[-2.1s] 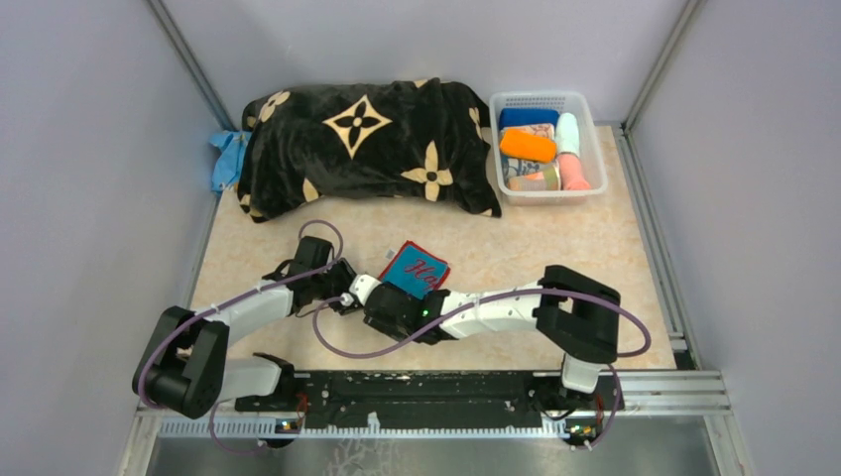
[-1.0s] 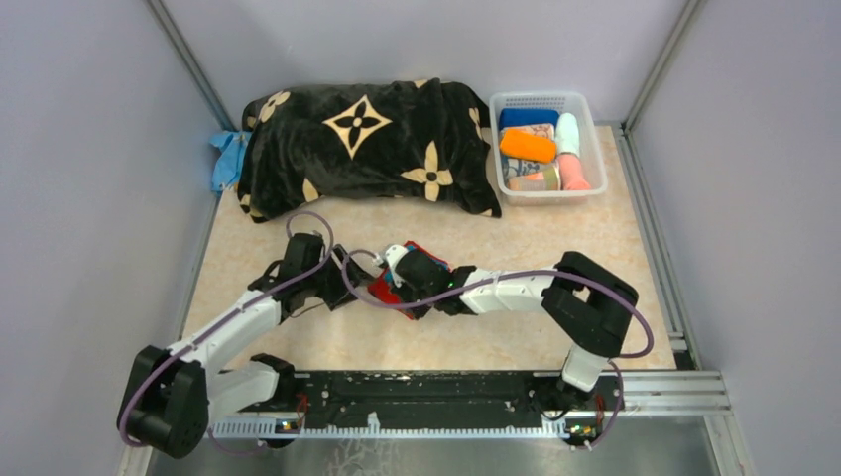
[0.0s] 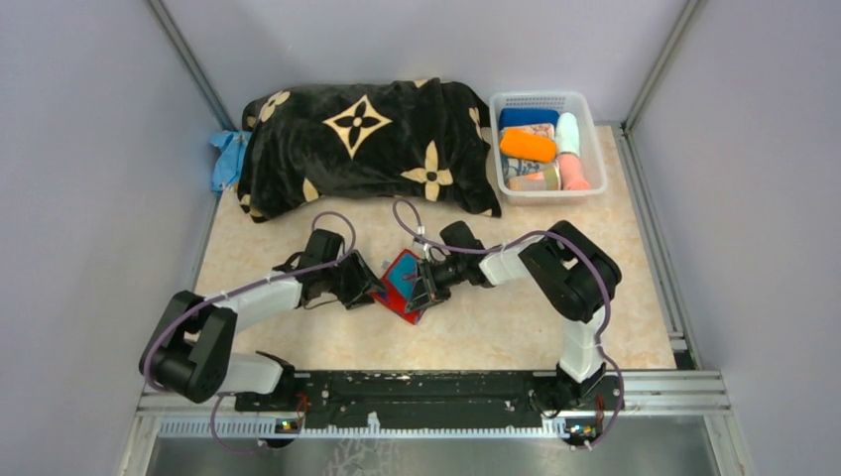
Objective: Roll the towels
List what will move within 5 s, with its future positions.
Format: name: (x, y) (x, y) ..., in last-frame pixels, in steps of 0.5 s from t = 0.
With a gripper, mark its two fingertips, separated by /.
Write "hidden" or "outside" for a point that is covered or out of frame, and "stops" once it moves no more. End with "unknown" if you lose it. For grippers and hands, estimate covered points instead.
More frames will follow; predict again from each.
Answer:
robot's right gripper: (407, 311)/(408, 311) (413, 311)/(423, 303) (401, 317)/(413, 297) (408, 321)/(414, 308) (403, 316)/(403, 315) (411, 321)/(411, 321) (416, 316)/(423, 316) (405, 314)/(421, 299) (409, 323)/(422, 306) (417, 314)/(422, 307) (410, 315)/(414, 313)

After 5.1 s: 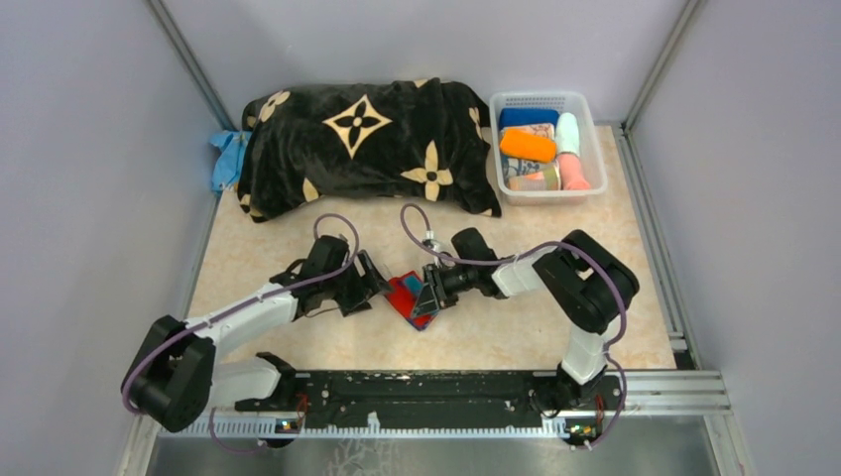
red and blue towel: (411, 300) hidden hidden hidden (398, 301) hidden hidden hidden hidden (481, 250) (531, 191)
robot's left gripper: (372, 305)/(393, 290) (386, 301)/(402, 289) (388, 301)/(403, 288) (388, 301)/(403, 287) (384, 301)/(402, 286) (378, 305)/(394, 290) (389, 300)/(399, 289) (391, 299)/(402, 287) (354, 270)/(374, 253) (298, 227)/(328, 211) (285, 228)/(318, 216)
robot's right gripper: (411, 316)/(414, 315) (415, 313)/(422, 312) (407, 310)/(424, 294) (410, 323)/(424, 302) (416, 313)/(423, 302) (409, 315)/(415, 306) (406, 317)/(417, 301) (405, 313)/(410, 303) (423, 308)/(426, 303) (486, 257)/(492, 256) (539, 196)/(543, 199)

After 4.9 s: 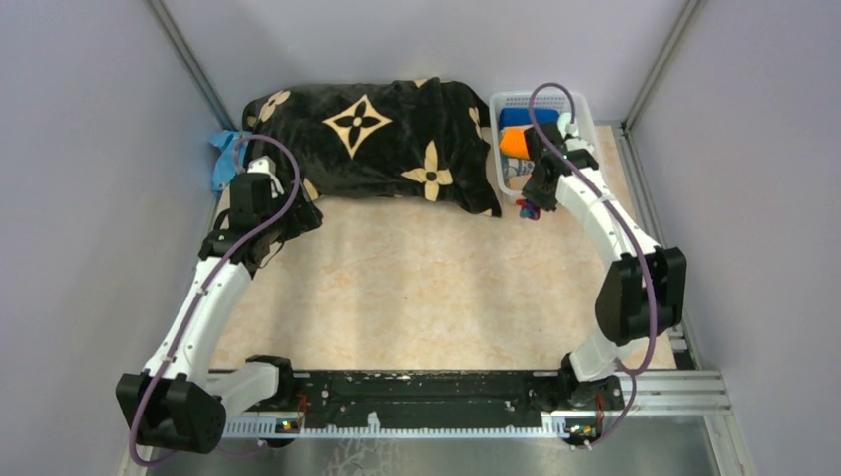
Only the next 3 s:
red and blue towel: (531, 196) (531, 172) stops
robot's left gripper: (286, 226)/(319, 214) (282, 229)/(315, 217) (281, 230)/(314, 218) (279, 232)/(312, 219) (277, 232)/(311, 219) (275, 231)/(309, 217) (260, 222)/(296, 208)
robot's right gripper: (534, 201)/(539, 205) (531, 174)/(535, 178) (521, 174)/(524, 178) (519, 172)/(522, 178) (518, 163)/(525, 178) (521, 160)/(531, 183) (544, 177)/(571, 203)

